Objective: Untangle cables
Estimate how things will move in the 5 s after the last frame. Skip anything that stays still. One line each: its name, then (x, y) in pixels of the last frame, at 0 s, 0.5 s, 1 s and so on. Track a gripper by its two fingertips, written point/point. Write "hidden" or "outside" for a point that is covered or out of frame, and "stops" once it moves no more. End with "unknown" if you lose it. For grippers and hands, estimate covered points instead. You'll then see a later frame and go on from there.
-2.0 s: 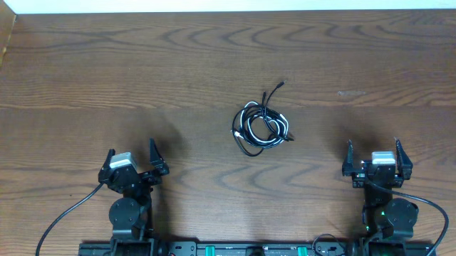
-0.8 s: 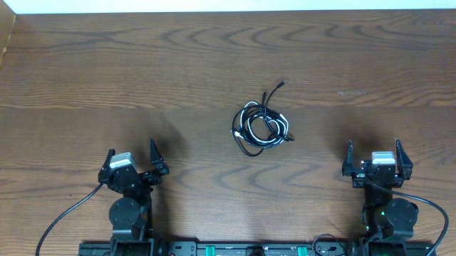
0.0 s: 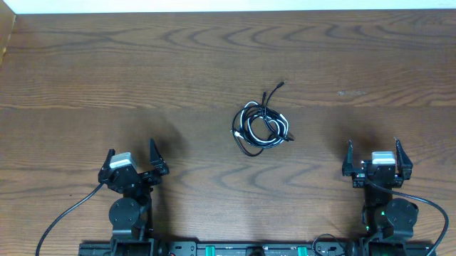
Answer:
robot's left gripper: (108, 154)/(148, 145) (108, 153)/(147, 145) (100, 131)/(150, 135) (109, 76)/(164, 95) (128, 112)/(191, 172) (84, 95)/(143, 115) (96, 97)/(136, 81) (108, 120)/(154, 112) (118, 100)/(166, 114) (134, 93)/(179, 112) (165, 94)/(189, 104)
robot's right gripper: (350, 144)/(394, 142) (351, 143)/(394, 141) (352, 142)/(408, 130) (363, 140)/(433, 113) (339, 199)/(399, 149) (370, 79)/(420, 73) (356, 83)/(402, 73) (355, 85)/(400, 75) (355, 85)/(400, 75) (355, 87)/(401, 75) (326, 94)/(362, 83)

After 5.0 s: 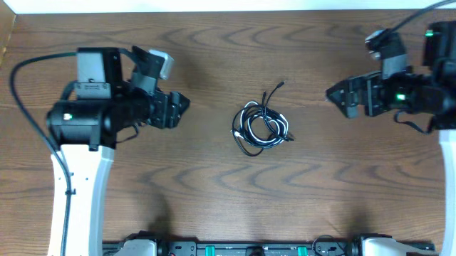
black cable: (261, 125) (261, 125) (261, 125) (261, 125) (261, 125) (260, 124) (258, 122) (258, 121) (258, 121) (257, 120) (254, 110)
white cable: (261, 126) (261, 126) (261, 126) (261, 126) (261, 125) (260, 123) (258, 121) (257, 121) (259, 121) (258, 120) (255, 112)
robot's left gripper: (165, 94)/(189, 104) (189, 126)/(210, 135) (224, 122)/(246, 132) (224, 119)/(244, 137) stops
robot's right gripper: (326, 94)/(362, 83) (297, 119)/(327, 106) (281, 130)/(306, 119) (267, 140)/(287, 129) (267, 136)/(282, 125) (273, 137)/(275, 135) (261, 111)/(273, 102) (275, 132)/(291, 119) (275, 139)/(287, 128) (271, 140)/(277, 134) (267, 129)/(267, 129)

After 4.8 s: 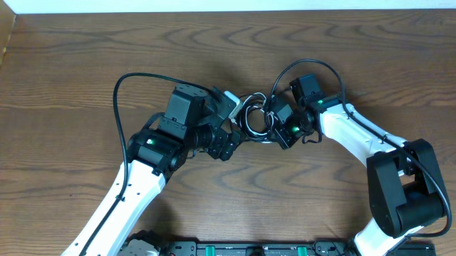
black cable: (256, 119) (251, 97) (249, 81) (261, 94) (264, 101) (264, 99) (260, 97) (256, 93) (251, 81) (249, 76) (250, 76)
white cable: (256, 119) (253, 102) (252, 92) (263, 105) (264, 113) (264, 111) (263, 110) (261, 107) (261, 95) (258, 90) (257, 89)
robot's left gripper: (223, 120)/(244, 140) (223, 120)/(244, 140) (221, 113)/(243, 133) (219, 87)/(243, 109) (214, 67)/(243, 92) (211, 66)/(244, 92) (214, 71)/(249, 92) (219, 78)/(253, 94) (217, 85)/(249, 92) (222, 89)/(241, 86) (228, 83)/(237, 81)
robot's right gripper: (269, 137)/(269, 137) (260, 103)/(260, 103) (261, 76)/(261, 76) (276, 91)/(276, 91) (277, 101)/(277, 101) (276, 97)/(276, 97) (278, 94)/(278, 94) (263, 92)/(263, 92) (266, 78)/(266, 78) (261, 77)/(261, 77) (263, 77)/(263, 77)

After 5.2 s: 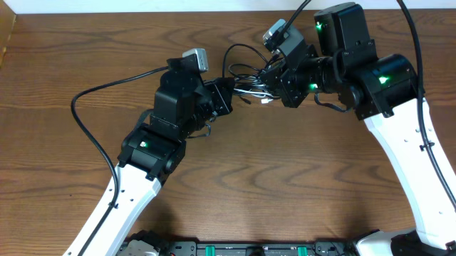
black cable: (251, 77) (257, 79) (298, 76) (337, 81) (293, 94) (271, 103) (264, 103) (263, 106) (262, 111) (262, 110) (251, 78)
white cable: (256, 90) (255, 89) (292, 84) (332, 89) (290, 99) (268, 107) (259, 111) (255, 115) (251, 121) (247, 124) (238, 104)
robot's left gripper: (232, 81)/(233, 80) (234, 78)/(236, 78) (215, 82)/(217, 82) (171, 82)/(173, 82) (193, 87)/(214, 88) (240, 90)/(256, 107) (251, 97)/(263, 128) (254, 115)/(254, 117) (248, 113)/(249, 115) (245, 112)/(246, 115) (231, 83)/(232, 84)
robot's right gripper: (263, 78)/(263, 78) (281, 76)/(281, 76) (306, 72)/(306, 72) (347, 63)/(347, 63) (304, 67)/(304, 67) (275, 86)/(275, 86) (270, 85)/(270, 85) (265, 86)/(265, 86) (290, 76)/(290, 76) (294, 82)/(320, 60) (289, 85)/(323, 61)

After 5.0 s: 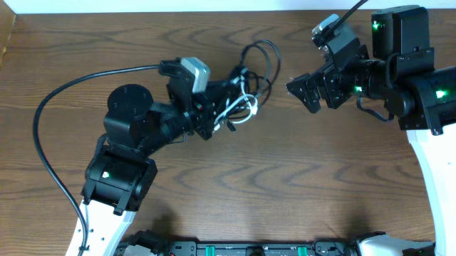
black cable: (251, 78) (214, 51) (199, 52) (194, 50) (192, 47) (202, 50) (195, 59) (142, 68) (181, 69) (221, 71) (234, 63)
white cable: (238, 104) (219, 74) (212, 69) (209, 65) (210, 65) (216, 63) (205, 63) (161, 68) (195, 72) (229, 76) (242, 70)
robot's left gripper: (231, 83)/(232, 84) (203, 52)/(205, 52) (191, 45)/(192, 44) (190, 40)/(191, 40) (190, 38)/(191, 37) (190, 39)/(191, 38) (170, 44)/(171, 43) (148, 47)/(150, 46) (189, 46)/(190, 45) (240, 57)/(241, 57) (243, 45)/(244, 45)
robot's right gripper: (289, 85)/(323, 61) (268, 66)/(304, 61) (231, 64)/(268, 64) (204, 75)/(223, 73) (212, 75)/(212, 75) (246, 57)/(246, 57) (316, 41)/(316, 41) (381, 42)/(386, 43) (321, 64)/(346, 60) (252, 96)/(271, 85) (240, 99)/(249, 92)

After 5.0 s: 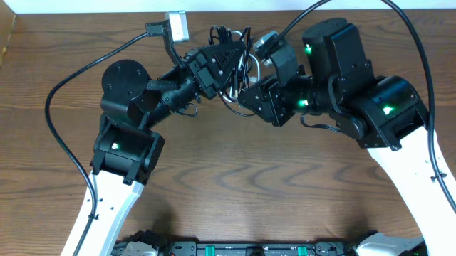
black cable: (234, 63) (233, 63) (234, 62) (233, 61) (227, 61) (221, 69) (215, 83) (228, 87) (239, 82) (239, 83) (244, 85)
white cable: (242, 70) (241, 70) (243, 69) (242, 69) (245, 72) (233, 84) (211, 102) (220, 104) (234, 100) (231, 101) (236, 106)
robot's left gripper: (243, 45)/(244, 45) (243, 44)/(244, 44) (244, 40)/(245, 40) (226, 36)/(227, 35) (197, 41)/(198, 41) (163, 40)/(164, 40) (186, 53)/(187, 53) (226, 56)/(228, 56) (236, 49)/(237, 49) (247, 49)/(248, 49) (244, 47)/(246, 47)
robot's right gripper: (240, 99)/(249, 92) (238, 88)/(248, 80) (246, 83)/(246, 83) (265, 75)/(265, 75) (305, 62)/(305, 62) (349, 59)/(361, 57) (312, 73)/(340, 60) (261, 101)/(281, 82) (245, 106)/(263, 87) (242, 102)/(250, 92) (250, 94)/(250, 94)

